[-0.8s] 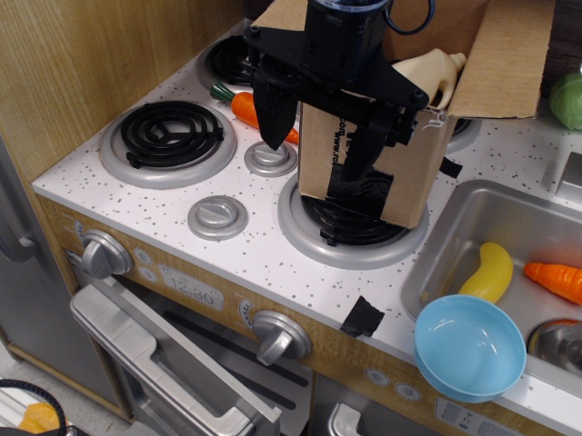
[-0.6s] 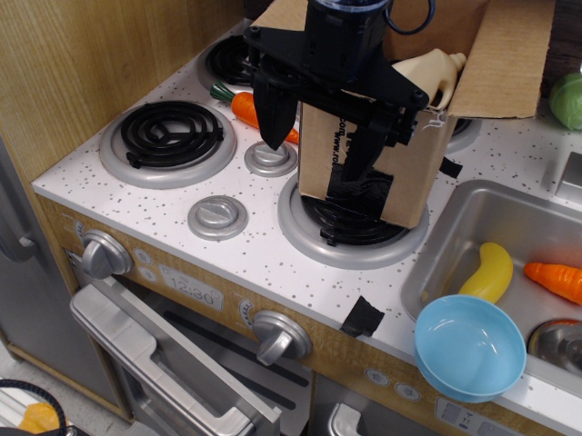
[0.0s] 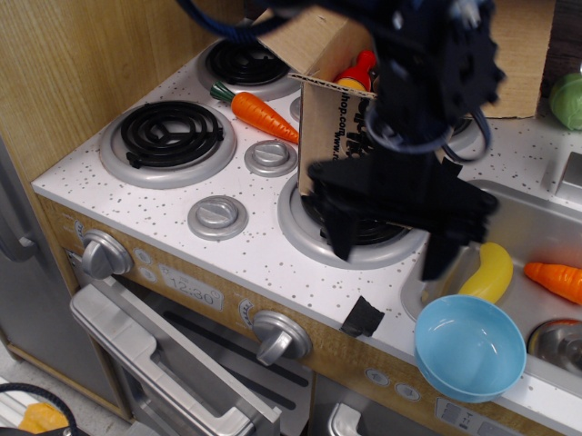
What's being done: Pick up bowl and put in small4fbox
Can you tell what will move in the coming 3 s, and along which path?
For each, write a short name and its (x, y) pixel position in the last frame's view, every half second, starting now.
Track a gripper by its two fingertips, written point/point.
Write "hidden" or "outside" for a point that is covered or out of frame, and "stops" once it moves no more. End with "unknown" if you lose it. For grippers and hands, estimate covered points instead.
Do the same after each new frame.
light blue bowl: (470, 348) (471, 348) (476, 351) (481, 354) (475, 300) (469, 215) (471, 123)
black robot gripper: (343, 260)/(430, 280) (389, 326)/(464, 332) (402, 345)/(454, 349) (416, 364)/(444, 365) (405, 315)/(431, 312) (391, 229)/(421, 221) (387, 127)/(423, 117)

